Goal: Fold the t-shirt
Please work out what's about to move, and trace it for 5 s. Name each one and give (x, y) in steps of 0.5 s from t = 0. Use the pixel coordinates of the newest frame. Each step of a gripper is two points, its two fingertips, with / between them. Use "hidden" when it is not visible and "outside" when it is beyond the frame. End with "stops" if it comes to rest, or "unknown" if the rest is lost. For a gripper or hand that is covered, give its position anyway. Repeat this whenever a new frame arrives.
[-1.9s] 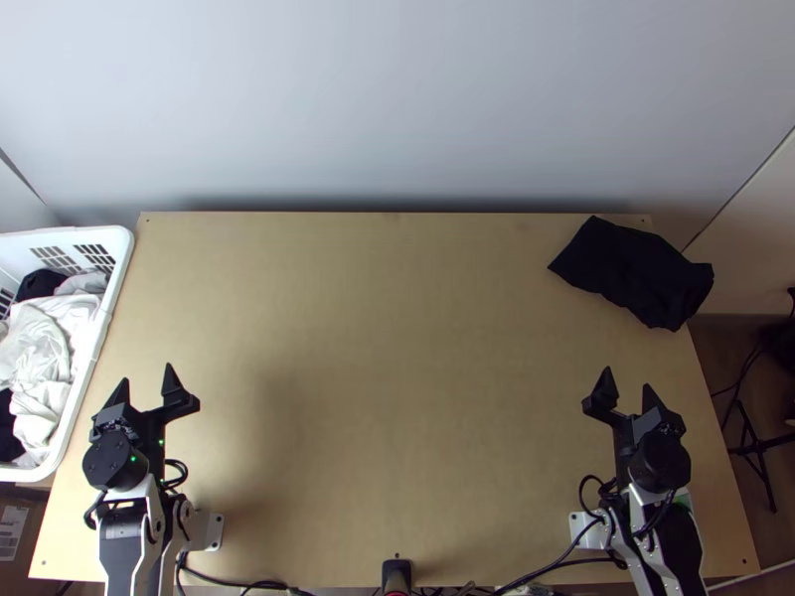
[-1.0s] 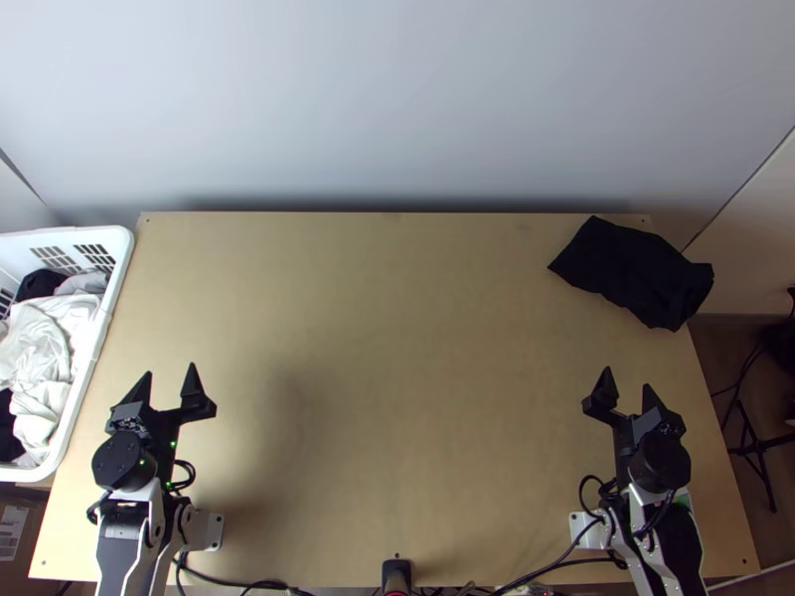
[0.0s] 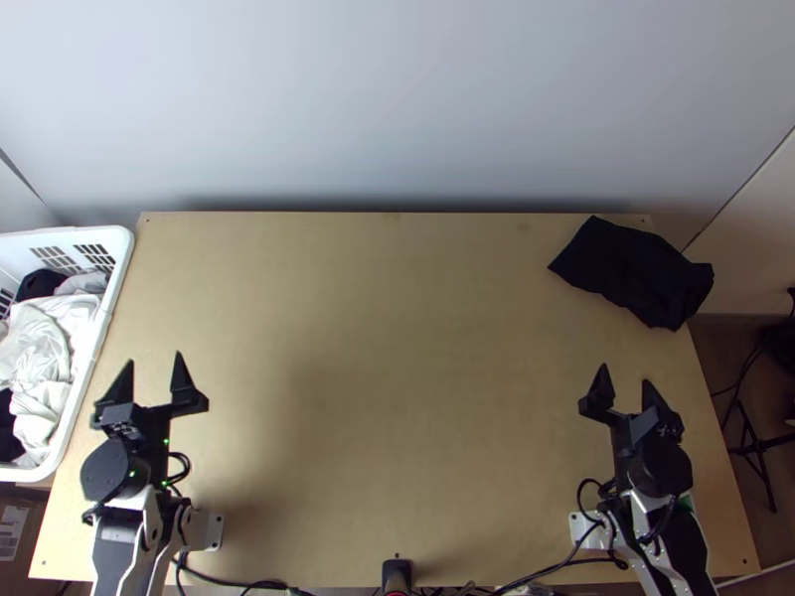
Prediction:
cream t-shirt: (32, 372) (32, 372) (32, 372) (32, 372) (32, 372) (32, 372) (32, 372) (32, 369) (34, 359) (41, 346) (51, 329)
robot's left gripper: (135, 359)/(185, 352) (103, 344)/(160, 336) (36, 299)/(99, 280) outside/(23, 280) outside outside/(13, 385) outside/(36, 407) (19, 416)/(21, 415) outside outside outside
robot's right gripper: (600, 362)/(645, 377) (604, 344)/(665, 347) (602, 323)/(666, 320) (589, 316)/(650, 316) (572, 305)/(632, 306) (564, 301)/(624, 291) (559, 305)/(618, 288) (561, 316)/(618, 297) (566, 312)/(623, 287) (578, 298)/(638, 277) (584, 296)/(647, 276)

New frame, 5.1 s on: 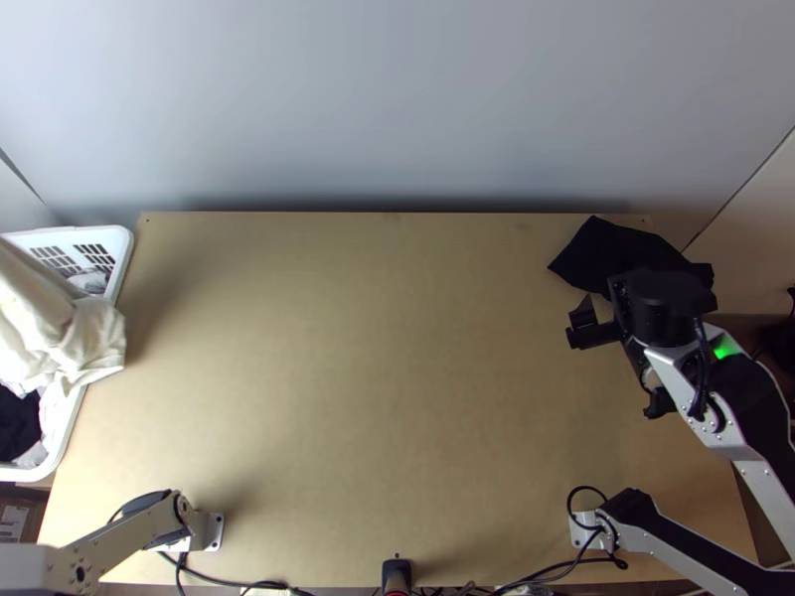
cream t-shirt: (52, 325) (155, 267) (263, 293) (394, 276) (410, 379) (391, 410) (381, 411) (381, 411) (384, 403) (387, 394) (390, 386)
robot's left gripper: outside (111, 91)/(111, 91) (302, 147)/(302, 147) (343, 32)/(343, 32) (331, 209)/(331, 209) (253, 320)/(253, 320) (224, 337)/(224, 337) (217, 330)/(217, 330) (221, 338)/(221, 338) (225, 382)/(225, 382) (232, 398)/(232, 398)
robot's right gripper: (586, 295)/(649, 275) (598, 287)/(663, 269) (610, 282)/(676, 268) (616, 280)/(683, 268) (595, 288)/(659, 272) (529, 314)/(579, 286) (446, 351)/(481, 317) (435, 408)/(461, 371) (455, 383)/(460, 377) (428, 315)/(428, 314) (399, 306)/(419, 285)

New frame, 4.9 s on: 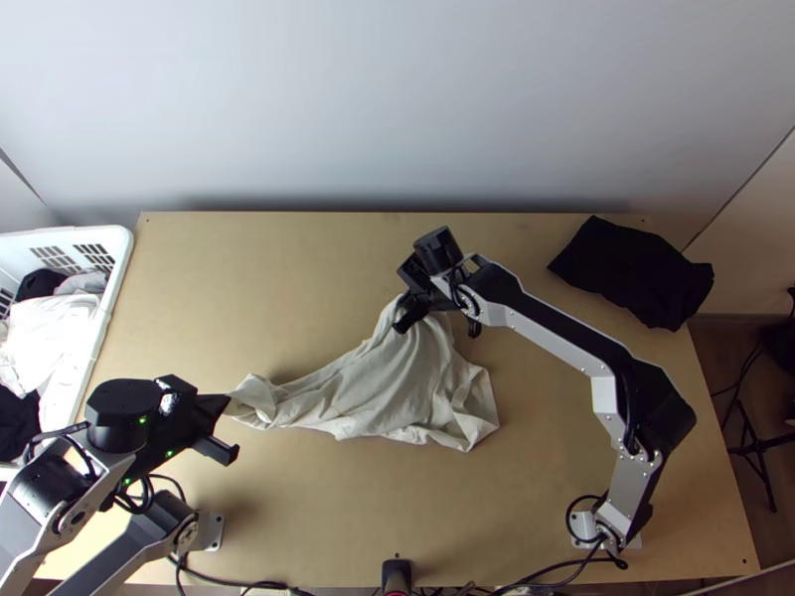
cream t-shirt: (390, 386) (390, 385) (389, 384) (388, 384) (361, 358) (334, 333) (331, 331) (345, 345) (358, 358) (358, 367) (356, 368)
robot's left gripper: (230, 399)/(230, 399) (238, 377)/(238, 377) (233, 348)/(233, 348) (227, 344)/(227, 344) (215, 333)/(215, 333) (149, 279)/(149, 279) (59, 233)/(59, 233) (194, 321)/(194, 321) (228, 363)/(231, 363) (223, 371)/(253, 385) (275, 388)/(301, 410)
robot's right gripper: (401, 300)/(409, 291) (432, 338)/(463, 306) (440, 437)/(460, 393) (424, 462)/(436, 420) (427, 418)/(428, 417) (440, 318)/(440, 318) (465, 239)/(465, 239) (461, 312)/(461, 312) (458, 339)/(458, 339) stops

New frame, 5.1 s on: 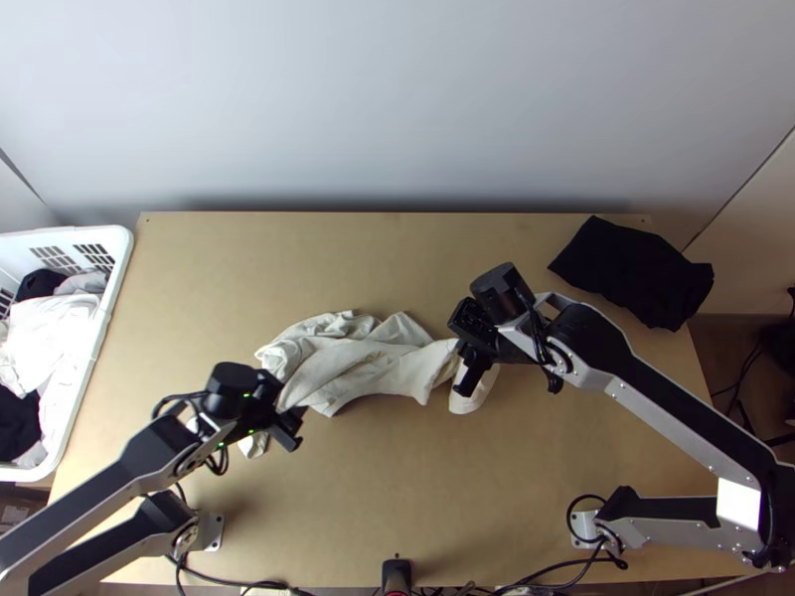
cream t-shirt: (356, 368) (356, 368) (356, 368) (356, 368) (356, 367) (361, 362) (353, 314) (293, 217) (208, 190) (165, 269) (246, 289)
robot's left gripper: (283, 388)/(308, 411) (309, 390)/(334, 417) (324, 389)/(347, 417) (331, 395)/(353, 425) (331, 401)/(339, 411) (329, 377)/(329, 377) (274, 250)/(274, 250) (93, 99)/(93, 99) outside outside (95, 86)/(95, 86)
robot's right gripper: (456, 344)/(456, 344) (455, 341)/(455, 340) (454, 339)/(454, 338) (455, 339)/(455, 339) (455, 339)/(455, 339) (456, 334)/(457, 334) (461, 254)/(461, 254) (455, 141)/(455, 141) (432, 95)/(432, 95) (372, 134)/(372, 134) (396, 215)/(396, 215)

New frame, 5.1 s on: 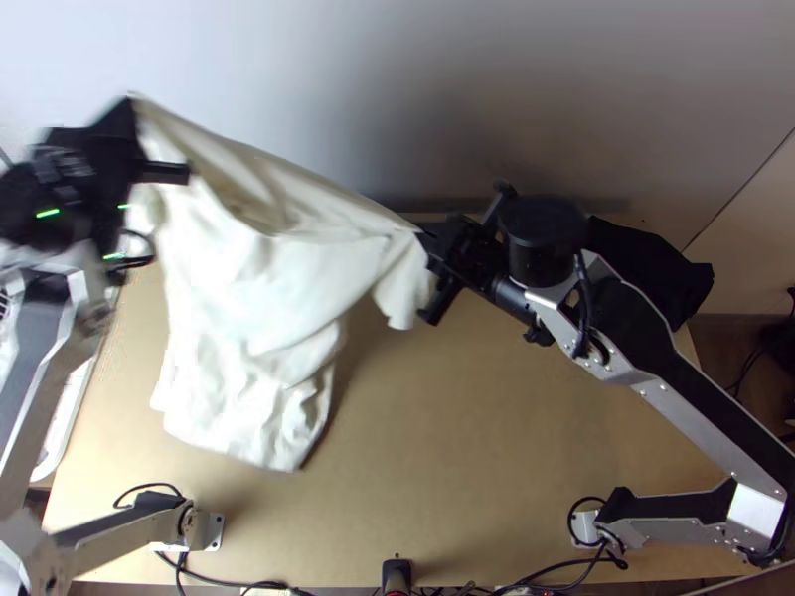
cream t-shirt: (262, 293) (313, 314) (317, 332) (317, 337) (317, 337) (317, 337) (317, 336) (323, 331) stops
robot's left gripper: (148, 93)/(148, 93) (306, 157)/(306, 157) (323, 214)/(360, 230) (293, 325)/(328, 354) (275, 410)/(301, 445) (271, 437)/(292, 469) (289, 443)/(290, 444) (288, 414)/(288, 414) (262, 385)/(262, 385) (254, 374)/(254, 374) (254, 371)/(254, 371)
robot's right gripper: (414, 225)/(414, 225) (465, 266)/(465, 266) (472, 292)/(472, 292) (474, 298)/(474, 298) (479, 292)/(479, 292) (482, 295)/(482, 295) (483, 299)/(483, 299) (496, 288)/(496, 288) (499, 287)/(511, 280) (496, 319)/(533, 298) (479, 345)/(511, 324)

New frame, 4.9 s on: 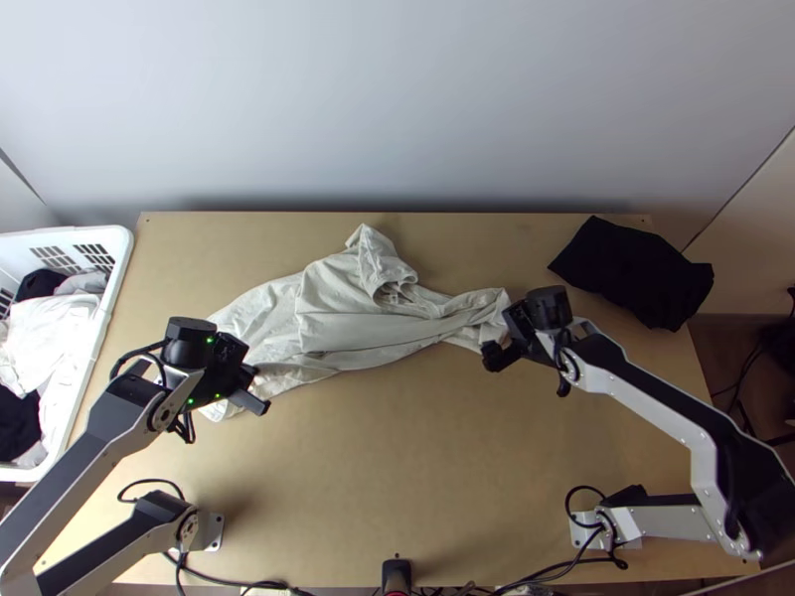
cream t-shirt: (320, 327) (320, 325) (327, 319) (323, 289) (316, 257) (335, 281) (362, 343) (385, 377) (395, 366) (394, 353) (395, 343)
robot's left gripper: (254, 372)/(254, 372) (254, 368)/(254, 368) (236, 343)/(236, 343) (152, 263)/(152, 263) (16, 203)/(16, 203) outside outside outside (111, 271)/(111, 271) (203, 265)/(203, 265) (227, 244)/(227, 244)
robot's right gripper: (482, 344)/(515, 323) (481, 339)/(496, 329) (503, 309)/(504, 309) (552, 252)/(553, 252) (633, 200)/(635, 199) (787, 168)/(790, 167) outside outside (670, 228)/(671, 227) (541, 197)/(542, 196) (512, 190)/(513, 190)

